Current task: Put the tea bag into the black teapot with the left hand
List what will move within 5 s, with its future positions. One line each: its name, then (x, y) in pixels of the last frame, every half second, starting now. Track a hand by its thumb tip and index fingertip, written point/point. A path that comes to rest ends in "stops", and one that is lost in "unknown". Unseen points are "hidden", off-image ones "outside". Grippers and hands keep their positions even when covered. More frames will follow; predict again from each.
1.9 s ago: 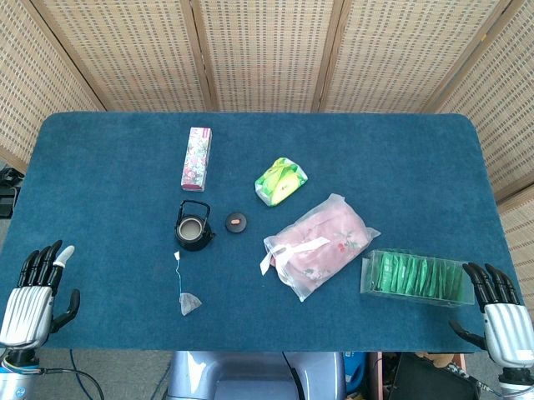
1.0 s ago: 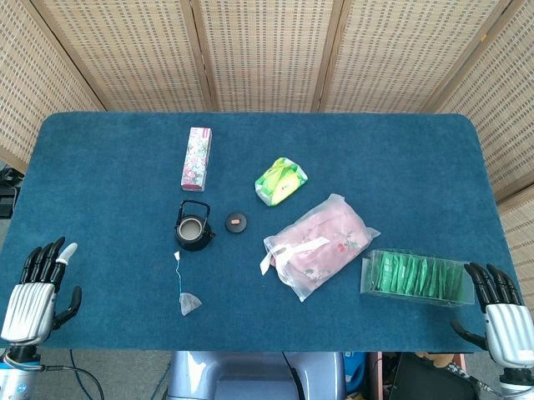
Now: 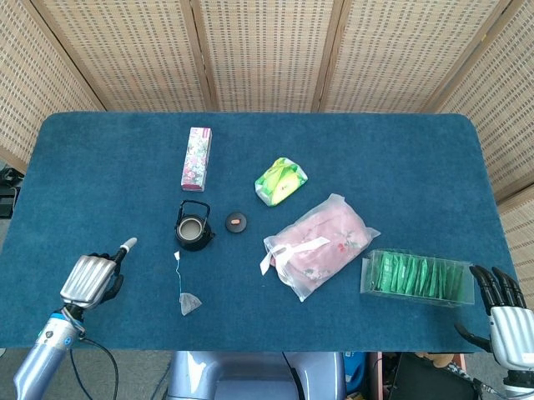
left robot hand: (121, 277)/(135, 239) (138, 274)/(159, 248) (159, 276)/(178, 252) (161, 278)/(180, 254) (147, 286)/(167, 262) (133, 290)/(152, 265) (130, 284)/(143, 250) (133, 277)/(141, 253) (139, 272)/(144, 260) (145, 273)/(148, 264) (148, 273)/(150, 263)
right robot hand: (456, 325)/(471, 267) (458, 325)/(475, 268) (461, 326)/(478, 269) (462, 327)/(480, 270) (461, 326)/(479, 269) (460, 325)/(477, 268) (460, 325)/(478, 268) (461, 325)/(479, 268) (462, 325)/(480, 269) (465, 327)/(483, 270) (467, 327)/(486, 272)

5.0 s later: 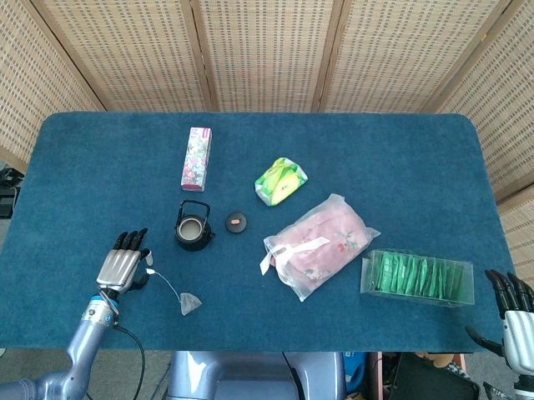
tea bag with string and tag: (189, 302) (189, 302) (189, 302) (188, 301) (185, 299) (181, 286) (163, 237) (183, 249) (173, 224) (181, 223) (188, 224)
left robot hand: (148, 273)/(150, 263) (150, 273)/(152, 265) (152, 272)/(154, 267) (151, 267)/(154, 266) (147, 261)/(151, 262) (146, 251)/(150, 253) (150, 236)/(154, 234) (154, 217)/(159, 220) (159, 209)/(164, 211) (168, 202)/(174, 205) (175, 201)/(181, 203)
right robot hand: (467, 327)/(486, 272) (470, 328)/(491, 273) (471, 329)/(492, 273) (471, 329)/(493, 274) (470, 328)/(492, 273) (469, 327)/(491, 273) (469, 329)/(491, 273) (470, 330)/(492, 275) (471, 332)/(494, 276) stops

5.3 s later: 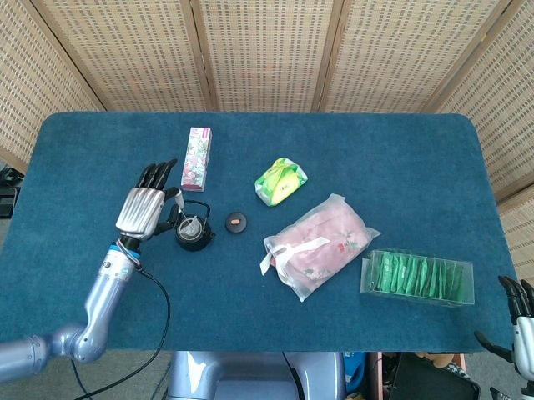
left robot hand: (176, 205)/(181, 207) (168, 219)/(173, 222) (155, 243)/(159, 245) (152, 256)/(159, 249) (149, 265)/(159, 247) (150, 273)/(160, 241) (145, 266)/(159, 233) (153, 261)/(170, 232) (165, 258)/(185, 233) (173, 255)/(189, 236) (170, 253)/(187, 233)

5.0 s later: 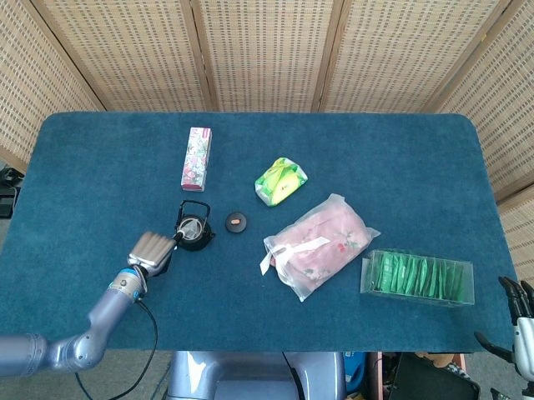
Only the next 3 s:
left robot hand: (170, 252)/(187, 233) (173, 253)/(187, 234) (167, 252)/(184, 225) (138, 255)/(154, 223) (99, 273)/(109, 237) (81, 291)/(90, 254) (73, 296)/(82, 258)
right robot hand: (476, 333)/(500, 277) (476, 333)/(500, 278) (475, 332)/(498, 277) (472, 331)/(493, 275) (464, 330)/(482, 273) (456, 329)/(471, 271) (453, 328)/(466, 271)

